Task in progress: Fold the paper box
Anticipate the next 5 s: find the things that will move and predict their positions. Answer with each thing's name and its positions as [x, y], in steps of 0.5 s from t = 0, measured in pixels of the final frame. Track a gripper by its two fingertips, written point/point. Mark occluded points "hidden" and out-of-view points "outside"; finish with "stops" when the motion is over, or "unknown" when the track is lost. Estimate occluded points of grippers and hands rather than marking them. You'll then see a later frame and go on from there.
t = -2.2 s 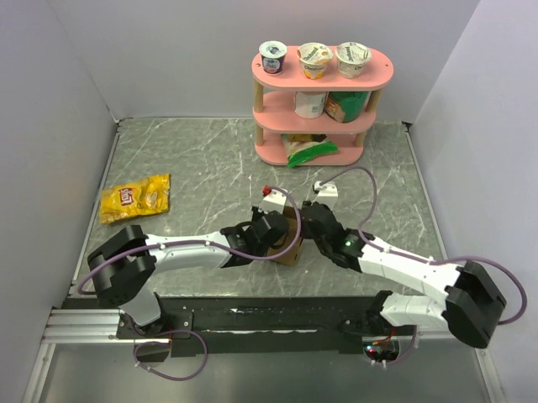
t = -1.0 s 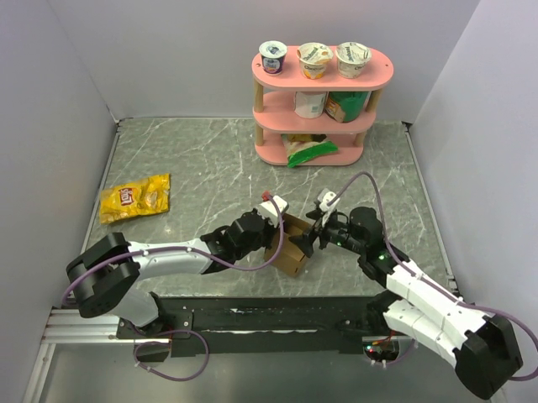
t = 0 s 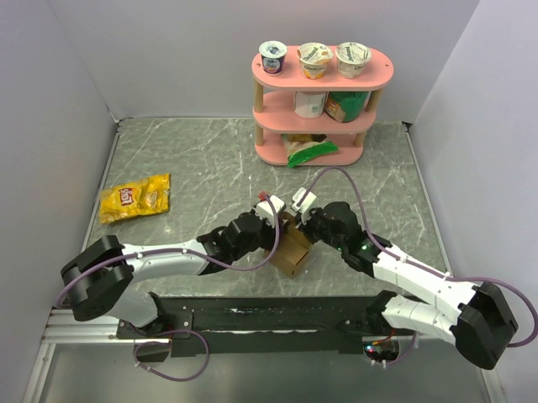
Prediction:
brown cardboard box: [290, 245] [290, 245] [293, 243] [297, 239] [299, 237] [300, 236] [296, 240] [291, 238] stops
robot's left gripper: [272, 222]/[284, 230] [252, 227]/[274, 243] [257, 242]/[274, 254] [268, 237]/[284, 248] [266, 229]/[286, 242] [264, 233]/[281, 247] [272, 252]/[283, 257] [276, 251]/[292, 254] [247, 224]/[268, 234] [256, 204]/[270, 214] [270, 207]/[276, 213]
robot's right gripper: [296, 220]/[296, 220] [298, 219]/[298, 219] [297, 219]/[297, 219] [297, 214]/[297, 214] [286, 226]/[310, 209] [307, 218]/[332, 205] [303, 222]/[304, 221] [292, 226]/[293, 225] [282, 226]/[299, 205] [307, 222]/[320, 214] [320, 245]/[324, 244]

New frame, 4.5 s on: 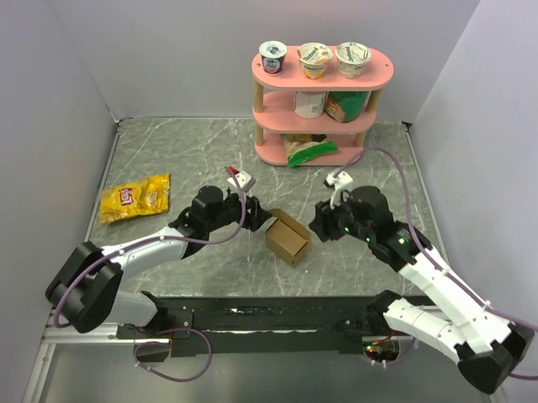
brown cardboard box: [288, 238] [288, 238] [285, 240] [289, 238] [295, 235] [303, 229] [303, 229] [302, 232] [301, 237] [301, 242] [302, 246]
robot's left gripper: [258, 203]/[271, 214] [270, 207]/[276, 213] [275, 214]/[276, 216] [276, 214]/[276, 215] [276, 215]/[276, 215] [275, 214]/[276, 214] [276, 216]/[276, 216] [280, 214]/[280, 214] [286, 216]/[286, 217] [285, 222]/[285, 222] [285, 223]/[285, 223]
robot's right gripper: [310, 225]/[321, 218] [319, 246]/[324, 244] [305, 237]/[317, 231] [298, 249]/[316, 235] [300, 245]/[321, 228] [322, 227]/[336, 222] [330, 206]/[343, 203] [323, 208]/[334, 205] [321, 217]/[331, 215] [321, 224]/[333, 222] [310, 215]/[333, 202]

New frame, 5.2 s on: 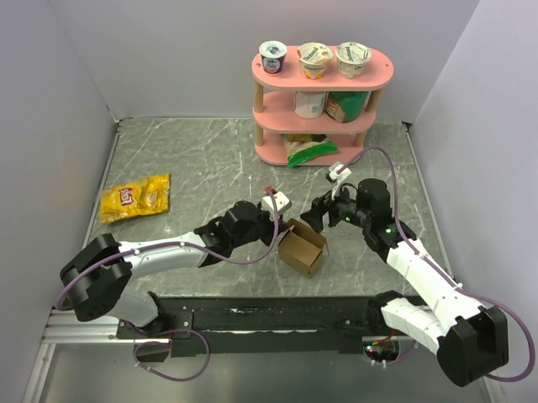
brown cardboard box: [302, 248] [303, 248] [305, 248] [304, 244] [301, 243] [301, 242] [303, 242] [304, 241] [306, 240] [311, 240] [314, 239]
robot's left gripper: [287, 226]/[287, 226] [288, 226]/[288, 226] [288, 227]/[288, 227] [266, 210]/[289, 226] [263, 237]/[280, 239] [281, 236]/[288, 236] [286, 233]/[291, 233] [287, 230]/[291, 231] [288, 229]/[292, 230] [289, 229]/[293, 231] [293, 230]/[296, 232]
robot's right gripper: [301, 214]/[319, 199] [295, 224]/[307, 208] [297, 227]/[302, 221] [307, 221]/[307, 221] [309, 218]/[309, 218] [303, 221]/[303, 221] [294, 230]/[310, 220] [302, 222]/[315, 213] [303, 213]/[308, 209] [307, 211]/[307, 211] [304, 213]/[304, 213]

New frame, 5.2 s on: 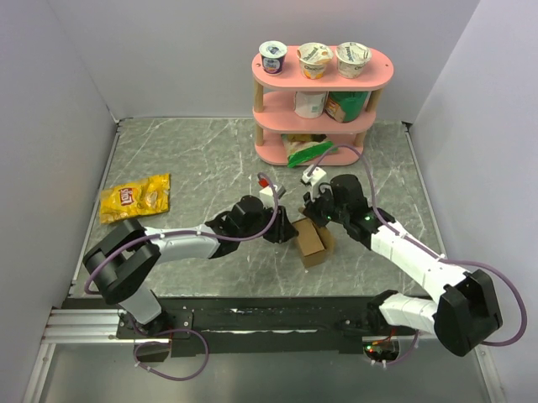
brown cardboard box: [314, 239] [308, 243] [306, 246] [305, 248] [308, 243] [306, 238] [304, 237] [303, 239] [303, 242] stops
robot's left gripper: [291, 229]/[297, 232] [261, 220]/[281, 232] [267, 219]/[278, 230] [281, 219]/[285, 225] [284, 223]/[284, 223] [281, 222]/[281, 222] [279, 221]/[279, 221] [282, 221]/[282, 221] [283, 223]/[283, 223] [285, 229]/[285, 229] [270, 227]/[293, 242]
robot's right gripper: [303, 212]/[303, 212] [289, 215]/[289, 215] [283, 220]/[283, 220] [284, 221]/[284, 221] [281, 227]/[294, 206] [313, 215]/[338, 202] [322, 222]/[334, 217] [326, 224]/[326, 224] [326, 228]/[326, 228] [328, 225]/[328, 225] [324, 222]/[324, 222]

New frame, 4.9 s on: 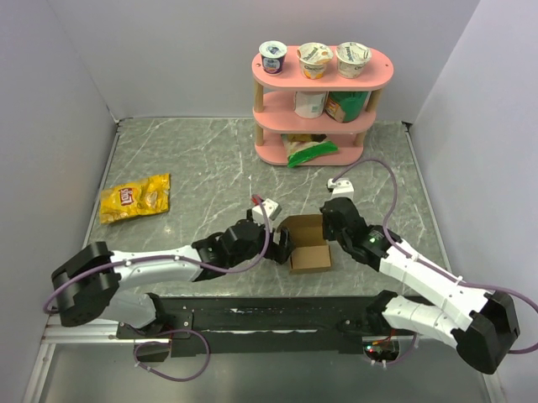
brown cardboard box: [307, 244] [298, 244] [291, 236] [287, 231] [284, 231] [280, 235] [275, 238] [275, 240] [275, 240] [275, 240] [280, 240]
robot's left gripper: [273, 231]/[295, 244] [271, 201]/[289, 221] [282, 209]/[295, 230] [252, 194]/[274, 201] [226, 186]/[248, 186] [225, 192]/[247, 191] [229, 228]/[236, 226] [244, 231]/[245, 230] [253, 223]/[254, 223] [261, 220]/[265, 217] [256, 222]/[264, 218]
robot's right gripper: [327, 223]/[327, 223] [313, 221]/[313, 221] [303, 221]/[328, 208] [297, 250]/[311, 244] [279, 224]/[290, 221] [268, 219]/[277, 216] [268, 235]/[274, 228] [268, 240]/[273, 232] [267, 241]/[273, 234] [267, 240]/[273, 233] [273, 235]/[291, 221]

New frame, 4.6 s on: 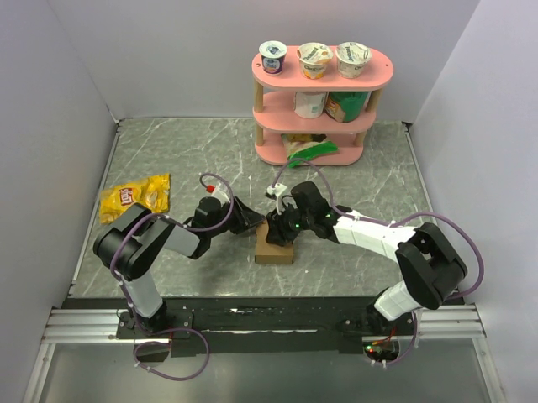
brown cardboard box: [275, 240] [282, 240] [283, 241] [283, 241] [283, 242] [283, 244] [284, 244] [285, 243] [285, 243] [281, 240] [270, 221]
robot's left gripper: [261, 220]/[265, 217] [253, 219]/[264, 214] [254, 220]/[264, 217] [263, 219]/[268, 218] [254, 205]/[270, 204] [263, 232]/[274, 234] [267, 232]/[275, 233] [254, 210]/[277, 216] [249, 258]/[264, 263] [267, 267]/[280, 269] [237, 224]/[253, 221]
robot's right gripper: [266, 241]/[273, 233] [282, 223]/[303, 213] [299, 227]/[314, 230] [295, 221]/[311, 224] [296, 225]/[312, 228] [290, 227]/[306, 229] [288, 232]/[300, 233] [296, 206]/[315, 204] [288, 207]/[304, 206] [288, 224]/[304, 224] [276, 245]/[294, 241]

